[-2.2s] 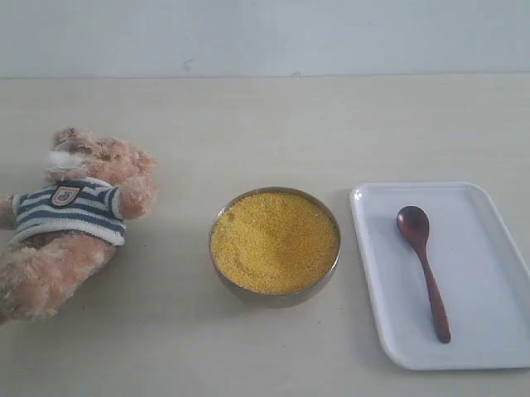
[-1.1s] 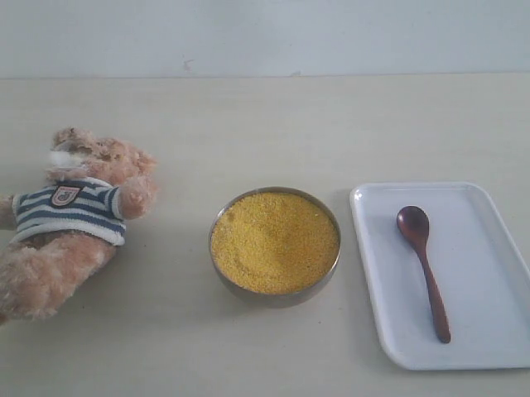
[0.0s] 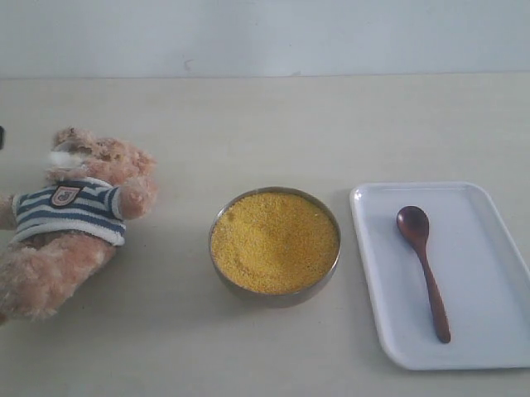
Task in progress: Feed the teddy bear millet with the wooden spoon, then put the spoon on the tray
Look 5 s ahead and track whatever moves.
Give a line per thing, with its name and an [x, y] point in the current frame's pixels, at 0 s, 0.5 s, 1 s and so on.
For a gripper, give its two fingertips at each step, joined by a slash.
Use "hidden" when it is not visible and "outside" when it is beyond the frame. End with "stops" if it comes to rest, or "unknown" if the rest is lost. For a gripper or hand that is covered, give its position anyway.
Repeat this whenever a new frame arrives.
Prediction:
teddy bear in striped sweater: [70, 219] [68, 221] [65, 224] [60, 219] [90, 212] [107, 230] [109, 240] [109, 245] [101, 218] [93, 182] [93, 181]
robot's left gripper: outside/[3, 141] [12, 222]/[91, 208] [52, 230]/[129, 225] [56, 249]/[102, 247] [75, 227]/[103, 253] [97, 237]/[127, 284] [67, 229]/[105, 286] [75, 261]/[110, 314] [76, 247]/[101, 275] [61, 218]/[87, 250] [62, 215]/[88, 246]
robot's right gripper: outside outside outside outside outside outside [497, 202]/[498, 202] [439, 254]/[497, 240] [434, 277]/[489, 264] [425, 302]/[477, 289] [430, 300]/[440, 297]

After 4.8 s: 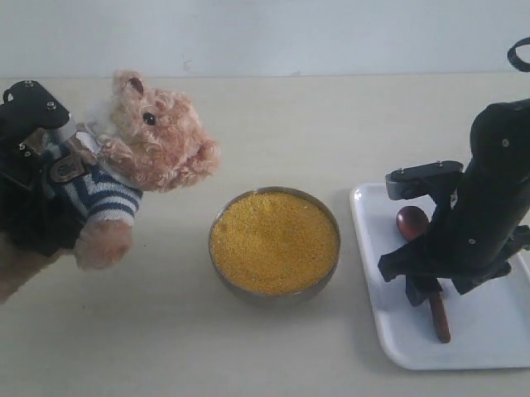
dark wooden spoon: [425, 265] [428, 244] [383, 184] hidden hidden [325, 225] hidden [341, 266] [334, 268] [322, 269] [284, 237]
robot's left gripper: [62, 214]/[88, 245] [62, 214]/[89, 244] [66, 213]/[93, 243] [67, 209]/[95, 239] [68, 204]/[97, 233] [68, 204]/[97, 233] [68, 204]/[97, 233] [69, 204]/[97, 233] [69, 202]/[98, 231] [69, 201]/[98, 230] [74, 220]/[101, 249]
robot's right gripper: [413, 301]/[458, 290] [435, 276]/[445, 273] [412, 200]/[414, 188] [357, 184]/[354, 172] [391, 209]/[386, 198] [376, 247]/[370, 237] [368, 257]/[362, 246] [370, 275]/[369, 264] [355, 276]/[355, 264] [358, 294]/[360, 283] [346, 297]/[350, 288]

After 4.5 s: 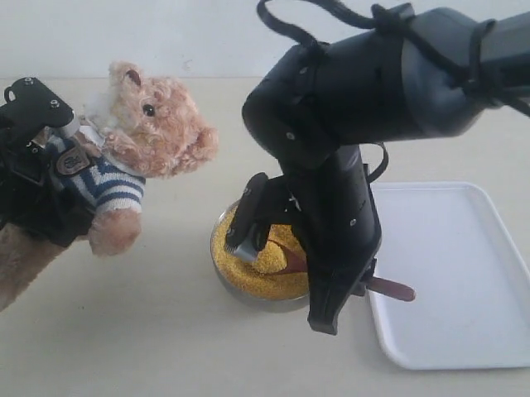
teddy bear in striped sweater: [95, 176] [97, 188] [98, 200] [99, 208] stops
dark wooden spoon: [325, 271] [286, 239] [248, 206] [210, 186] [178, 184] [157, 179] [138, 190] [133, 181] [132, 170] [130, 172] [120, 159]
robot's left gripper: [69, 201]/[98, 230] [74, 219]/[101, 248] [75, 234]/[99, 263] [75, 227]/[99, 256] [76, 229]/[100, 259] stops
robot's right gripper: [357, 292]/[359, 281] [347, 299]/[351, 289] [301, 242]/[307, 234] [222, 222]/[230, 215] [195, 215]/[204, 209] [168, 213]/[178, 208] [144, 224]/[155, 219] [130, 204]/[141, 203] [123, 193]/[134, 194] [123, 201]/[133, 203] [110, 186]/[120, 189]

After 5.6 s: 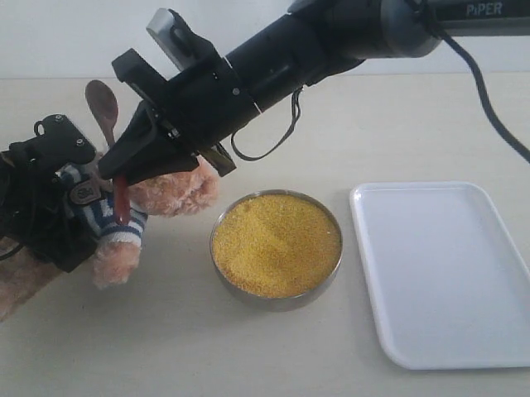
teddy bear in striped sweater: [99, 209] [93, 208] [87, 206] [80, 203] [73, 200] [66, 197] [64, 199] [62, 200] [59, 196] [55, 193] [55, 194]
dark wooden spoon: [112, 146] [229, 146] [347, 145] [403, 171] [417, 213] [431, 256] stops
robot's left gripper: [74, 226]/[97, 257] [73, 228]/[97, 259] [69, 233]/[99, 258] [34, 231]/[74, 248] [31, 231]/[72, 247] [30, 233]/[72, 247] [26, 241]/[71, 248] [28, 239]/[74, 244] [11, 238]/[89, 245] outside/[72, 212] [5, 173]/[15, 173]
robot's right gripper: [97, 170]/[107, 176] [106, 160]/[114, 167] [352, 137]/[361, 134] [440, 244]/[449, 244] [444, 274]/[462, 272] [414, 239]/[473, 239] [372, 212]/[432, 208] [370, 219]/[430, 213] stops

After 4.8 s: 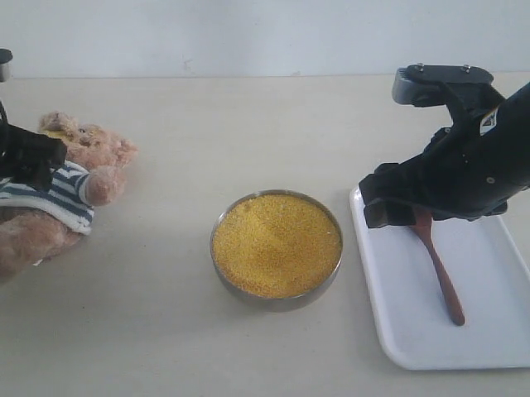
robot's left gripper: outside/[52, 188] outside outside outside outside outside outside outside outside stops
robot's right gripper: [370, 219]/[430, 213] [395, 204]/[398, 204] [446, 110]/[447, 110] outside outside outside outside outside outside outside outside

